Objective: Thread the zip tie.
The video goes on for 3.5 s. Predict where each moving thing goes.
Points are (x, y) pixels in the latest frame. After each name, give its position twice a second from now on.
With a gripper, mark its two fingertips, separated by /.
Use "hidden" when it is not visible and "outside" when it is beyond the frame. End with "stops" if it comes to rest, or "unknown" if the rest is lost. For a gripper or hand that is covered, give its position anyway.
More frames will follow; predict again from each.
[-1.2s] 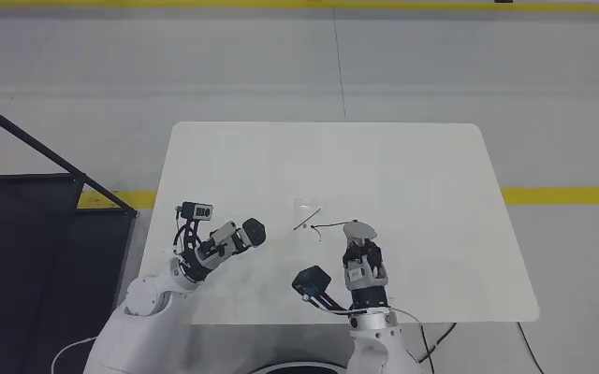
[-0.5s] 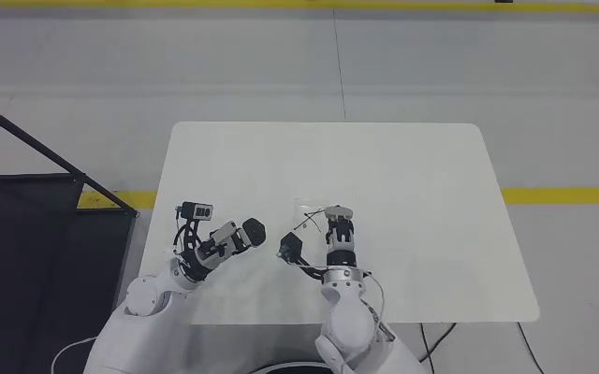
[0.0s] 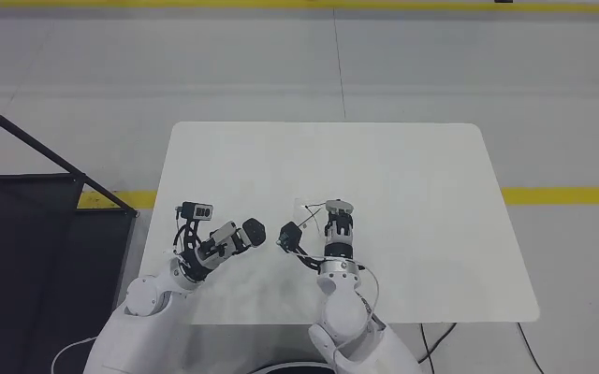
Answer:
robot's right gripper: (337, 201)/(337, 201) (335, 204)/(336, 204) (328, 213)/(328, 212) (327, 219)/(327, 207) (331, 216)/(332, 204) (332, 215)/(335, 201) (332, 211)/(357, 192) (334, 222)/(401, 194)

